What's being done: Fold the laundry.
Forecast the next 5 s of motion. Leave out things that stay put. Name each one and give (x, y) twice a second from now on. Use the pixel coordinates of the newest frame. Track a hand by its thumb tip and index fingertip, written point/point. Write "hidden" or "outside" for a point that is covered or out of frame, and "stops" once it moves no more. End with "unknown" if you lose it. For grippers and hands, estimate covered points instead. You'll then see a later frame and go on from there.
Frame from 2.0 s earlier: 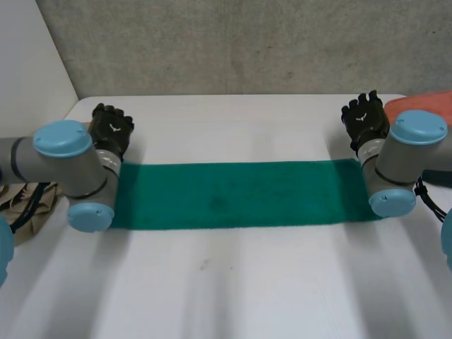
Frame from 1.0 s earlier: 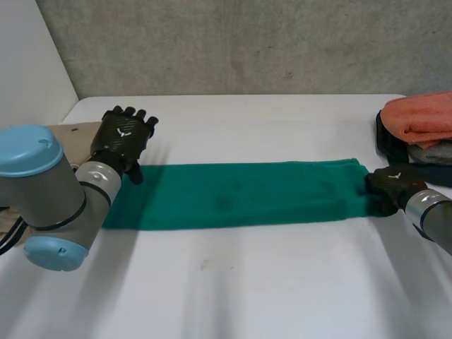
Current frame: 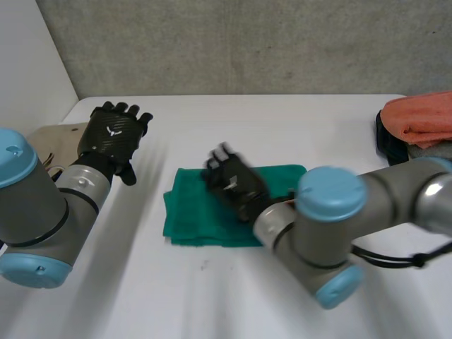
green towel: (237, 206) (240, 210) (225, 212) (226, 212) (225, 210) (219, 204) (213, 198) (296, 158) (378, 118) (445, 69) (432, 95)
left robot hand: (131, 183)/(150, 116) (142, 184)/(162, 116) (169, 165)/(186, 90) (196, 213)/(209, 149) (198, 217)/(218, 154) (214, 200)/(246, 136) (230, 184)/(274, 117) (238, 177)/(283, 105) (246, 169)/(292, 94) (251, 162)/(297, 83) (254, 171)/(299, 94)
right robot hand: (230, 209)/(205, 175) (299, 174)/(284, 147) (243, 203)/(217, 138) (263, 210)/(241, 153) (268, 209)/(245, 158) (249, 210)/(231, 172) (230, 212)/(218, 186) outside outside outside outside

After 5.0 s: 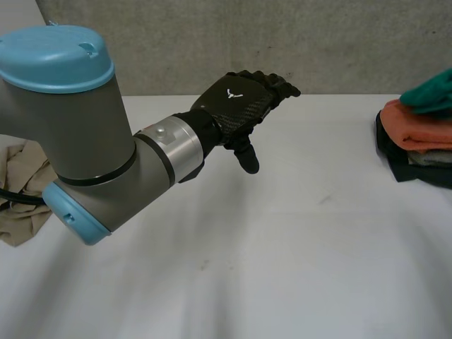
green towel: (432, 95) (427, 85) (435, 109) stops
khaki shorts: (51, 174) (51, 174) (51, 174) (51, 174) (51, 174) (115, 121) (164, 153) (197, 198) (194, 198) (231, 190) (259, 187)
left robot hand: (254, 171)/(299, 94) (252, 169)/(296, 93) (256, 184)/(302, 108) (173, 58)/(169, 0) (61, 145)/(64, 113) (139, 78)/(134, 56) (148, 102)/(153, 58) (133, 150)/(149, 84) (134, 162)/(154, 111) (137, 175)/(162, 128) (149, 177)/(172, 134)
right robot hand: outside outside outside outside (317, 215)/(278, 155) (343, 205)/(306, 141) (332, 207)/(300, 141) (307, 211)/(281, 148) (269, 205)/(253, 162) (316, 156)/(305, 124) (356, 150)/(344, 101)

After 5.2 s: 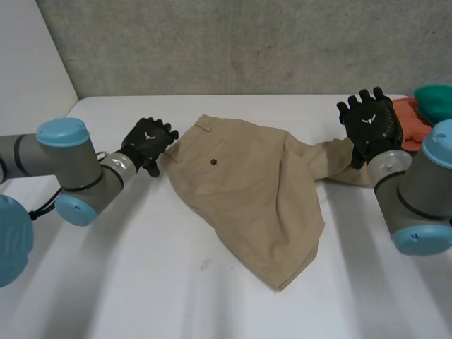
khaki shorts: (260, 189) (261, 189) (168, 146) (232, 201) (232, 201) (232, 201) (222, 201) (211, 201) (201, 201) (230, 201) (259, 201)
left robot hand: (155, 175)/(177, 135) (176, 169)/(190, 145) (133, 34)/(139, 20) (305, 211)/(340, 156) (144, 265)/(164, 211) (150, 240)/(160, 212) (144, 210)/(153, 184) (138, 180)/(146, 157) (133, 150)/(139, 129) (135, 175)/(145, 152) (138, 200)/(151, 175)
right robot hand: (356, 167)/(341, 106) (359, 196)/(343, 134) (362, 186)/(346, 119) (374, 182)/(359, 114) (331, 225)/(301, 188) (316, 210)/(297, 189) (309, 226)/(289, 195) (301, 241)/(281, 201) (294, 257)/(273, 207) (320, 217)/(297, 178) (346, 176)/(320, 149)

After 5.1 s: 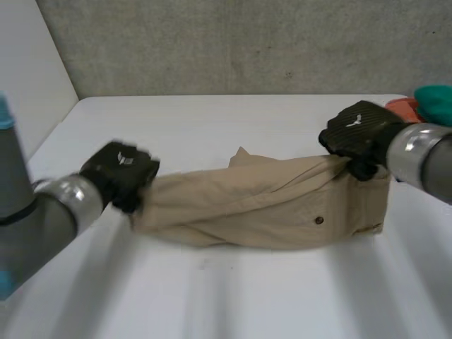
khaki shorts: (265, 201) (251, 191) (237, 180) (241, 228) (252, 206) (254, 197) (268, 200) (279, 206) (261, 210) (258, 210) (255, 211)
left robot hand: (138, 205)/(153, 180) (139, 208)/(153, 182) (140, 211)/(153, 184) (128, 272)/(146, 245) (165, 179)/(182, 144) (193, 159)/(218, 112) (187, 151)/(212, 98) (171, 135)/(191, 74) (171, 126)/(190, 56) (227, 191)/(247, 127) (247, 199)/(278, 134)
right robot hand: (351, 168)/(325, 143) (333, 184)/(311, 160) (314, 199)/(297, 176) (332, 271)/(314, 250) (323, 192)/(311, 165) (342, 206)/(319, 157) (372, 207)/(353, 169) (371, 182)/(358, 156) (273, 193)/(240, 137) (289, 208)/(270, 147) (289, 228)/(272, 166)

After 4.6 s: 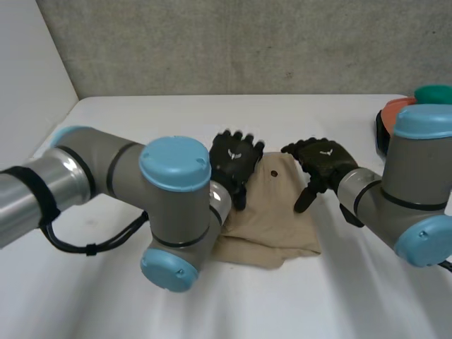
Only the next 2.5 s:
green towel: (436, 109) (436, 109) (436, 109) (437, 114) (438, 120) (440, 127)
khaki shorts: (258, 210) (255, 212) (251, 213) (288, 190) (350, 150) (413, 111)
left robot hand: (240, 208)/(261, 145) (249, 196)/(283, 131) (258, 185)/(304, 116) (261, 170)/(310, 96) (259, 153)/(306, 72) (257, 136)/(302, 48)
right robot hand: (298, 210)/(283, 150) (287, 233)/(269, 170) (275, 256)/(255, 190) outside outside outside

